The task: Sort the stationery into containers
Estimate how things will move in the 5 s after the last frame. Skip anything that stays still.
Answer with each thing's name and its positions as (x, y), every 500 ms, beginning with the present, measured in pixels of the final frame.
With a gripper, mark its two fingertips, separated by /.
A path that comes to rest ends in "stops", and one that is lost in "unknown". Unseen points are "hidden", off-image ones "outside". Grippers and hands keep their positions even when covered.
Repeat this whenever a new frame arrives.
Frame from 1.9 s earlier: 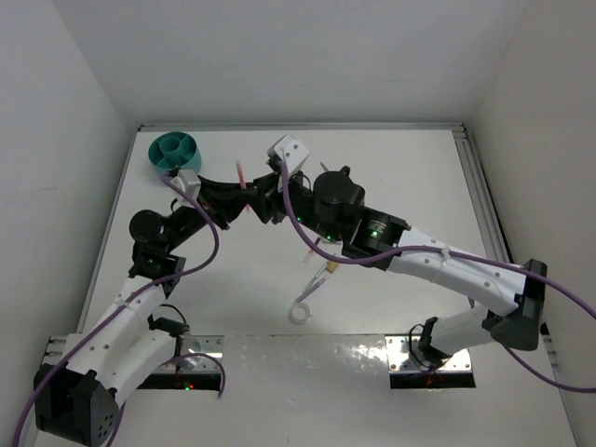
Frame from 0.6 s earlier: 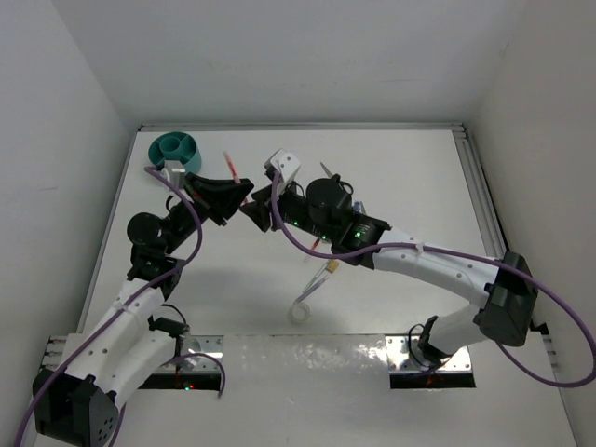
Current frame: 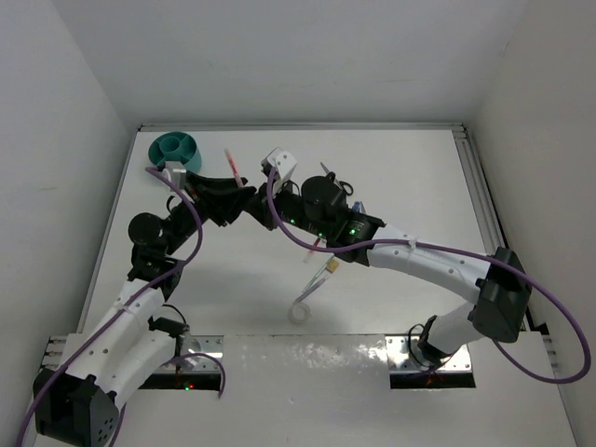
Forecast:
pink pen: (236, 174) (248, 177) (249, 181) (250, 181) (250, 181) (243, 181) (207, 153) (176, 127) (175, 127) (179, 131) (182, 134)
robot's left gripper: (245, 178)/(251, 184) (246, 176)/(252, 183) (248, 173)/(252, 177) (251, 174)/(251, 175) (251, 174)/(251, 175) (244, 172)/(244, 172) (181, 131)/(182, 131) (169, 114)/(170, 114) (175, 105)/(176, 105) (171, 103)/(172, 103) (181, 112)/(182, 113)
robot's right gripper: (243, 200)/(243, 200) (254, 202)/(254, 202) (255, 207)/(255, 206) (255, 206)/(255, 206) (255, 206)/(255, 206) (243, 220)/(266, 198) (271, 213)/(297, 192) (296, 157)/(321, 143) (293, 145)/(316, 134) (295, 146)/(319, 137) (293, 138)/(318, 130)

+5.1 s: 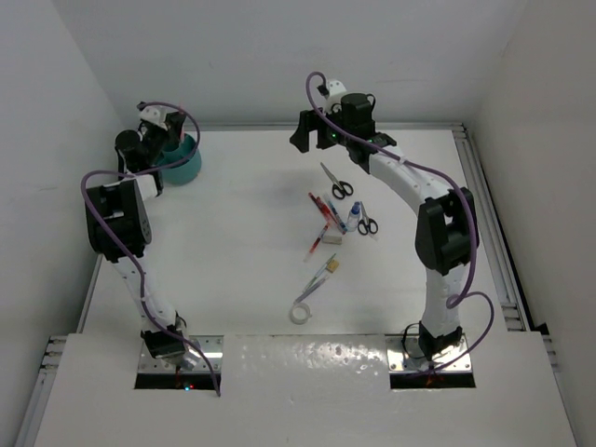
robot's left gripper: (183, 113)/(183, 114) (192, 121)/(193, 121) (192, 124)/(192, 124) (189, 124)/(196, 127) (185, 107)/(198, 113) (224, 104)/(225, 105) (261, 189)/(265, 196) (283, 240)/(287, 245) (302, 250)/(306, 256) (313, 265)/(317, 272) (315, 267)/(320, 274)
robot's right gripper: (293, 138)/(317, 130) (294, 138)/(319, 131) (295, 139)/(321, 132) (297, 143)/(322, 135) (300, 149)/(326, 141) (349, 141)/(352, 140) (367, 204)/(388, 205) (383, 235)/(390, 238) (388, 234)/(398, 239) (383, 238)/(393, 243) (385, 241)/(394, 245)

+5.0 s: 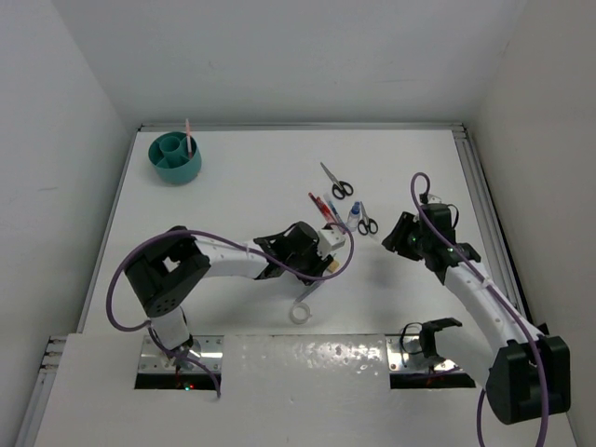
green pen: (319, 272) (319, 272) (319, 272) (319, 269) (315, 258) (294, 234) (273, 209) (266, 201) (265, 200) (263, 199) (261, 196)
robot's left gripper: (315, 267)/(320, 274) (319, 266)/(324, 273) (315, 264)/(320, 271) (320, 270)/(320, 270) (314, 256)/(314, 256) (290, 217)/(291, 217) (268, 206)/(268, 206) (263, 203)/(264, 203) (263, 201)/(263, 201) (261, 201)/(261, 201) (258, 198)/(259, 199)
robot's right gripper: (385, 241)/(394, 245) (386, 242)/(395, 245) (388, 242)/(397, 245) (389, 242)/(399, 246) (381, 235)/(393, 239) (385, 215)/(402, 217) (392, 233)/(398, 229) (380, 236)/(386, 230) (375, 239)/(380, 234) (375, 239)/(381, 231) (372, 235)/(378, 227)

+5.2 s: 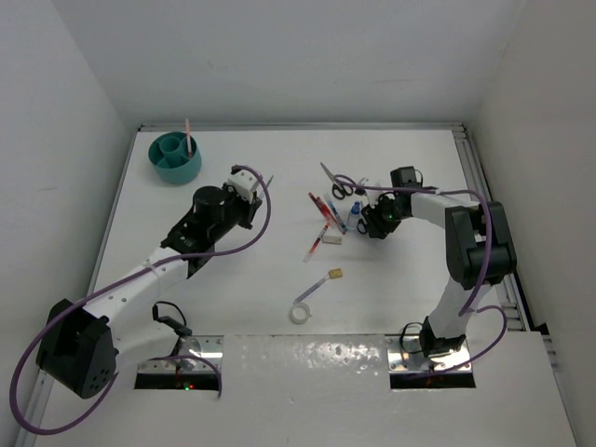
green pen: (260, 195) (259, 194) (257, 194) (256, 194) (254, 194) (254, 194) (264, 197) (282, 205) (287, 200) (286, 194) (285, 191)
clear pen cap: hidden hidden (383, 245) (384, 243) (386, 242) (387, 243) (382, 214) (368, 148) (317, 143) (296, 148) (294, 148)
robot's left gripper: (258, 198)/(258, 198) (256, 197)/(257, 197) (256, 196)/(256, 196) (255, 197)/(256, 198) (253, 196)/(254, 197) (252, 196)/(252, 196) (263, 196)/(263, 196) (282, 205)/(283, 206) (288, 198)/(289, 198) (285, 192)/(285, 192) (284, 190)/(284, 190)
robot's right gripper: (371, 234)/(377, 228) (372, 232)/(374, 230) (378, 240)/(379, 239) (384, 245)/(390, 243) (385, 239)/(388, 238) (388, 240)/(388, 240) (395, 218)/(395, 218) (377, 145)/(377, 145) (309, 142)/(309, 142) (295, 145)/(295, 145) (295, 145)/(295, 145)

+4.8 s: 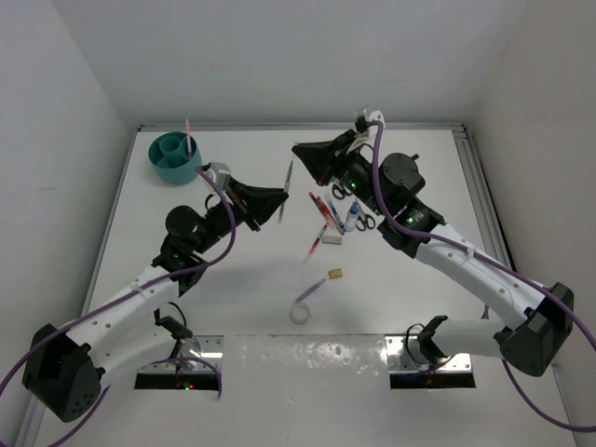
green pen: (285, 192) (285, 191) (284, 190) (283, 190) (284, 193) (285, 195) (283, 203) (282, 207) (275, 188) (272, 177) (271, 175)
clear pen cap: (294, 148) (293, 148) (289, 150) (289, 152) (288, 162) (288, 171) (289, 181) (289, 187) (276, 167) (270, 156) (269, 154)
robot's left gripper: (284, 191)/(285, 191) (283, 189)/(284, 190) (283, 188)/(283, 189) (281, 187)/(282, 187) (280, 184)/(280, 184) (283, 190)/(284, 190) (280, 198)/(280, 198) (279, 203)/(279, 203) (277, 199)/(277, 199) (263, 168)/(264, 168) (268, 174)/(269, 174)
robot's right gripper: (296, 145)/(296, 145) (295, 143)/(295, 143) (290, 146)/(290, 146) (290, 148)/(290, 148) (286, 156)/(286, 156) (289, 171)/(289, 171) (289, 182)/(289, 182) (289, 189)/(289, 189) (283, 195)/(285, 194) (277, 233)/(285, 223) (275, 163)/(289, 148)

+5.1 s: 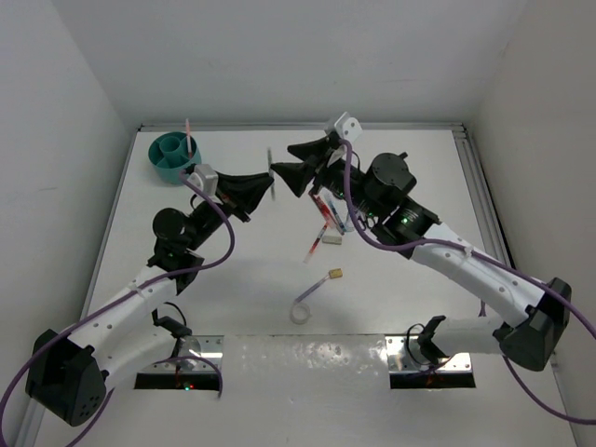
green pen: (271, 175) (271, 175) (269, 172) (265, 179) (261, 183) (261, 183) (261, 183) (262, 186) (265, 196) (269, 207) (267, 207)
clear pen cap: (269, 154) (271, 155) (269, 153) (265, 161) (261, 165) (261, 165) hidden hidden hidden hidden hidden
robot's left gripper: (269, 174)/(269, 175) (270, 176)/(270, 176) (268, 174)/(278, 184) (273, 178)/(279, 185) (275, 182)/(276, 183) (275, 184)/(276, 185) (275, 184)/(276, 185) (275, 187)/(276, 188) (280, 201)/(281, 202) stops
robot's right gripper: (273, 162)/(285, 148) (266, 166)/(268, 163) (264, 164)/(264, 164) (258, 174)/(258, 174) (252, 181)/(258, 174) (255, 165)/(267, 151) (250, 159)/(256, 152) (254, 163)/(254, 163) (266, 181)/(266, 180) (264, 189)/(264, 189) (256, 183)/(257, 182)

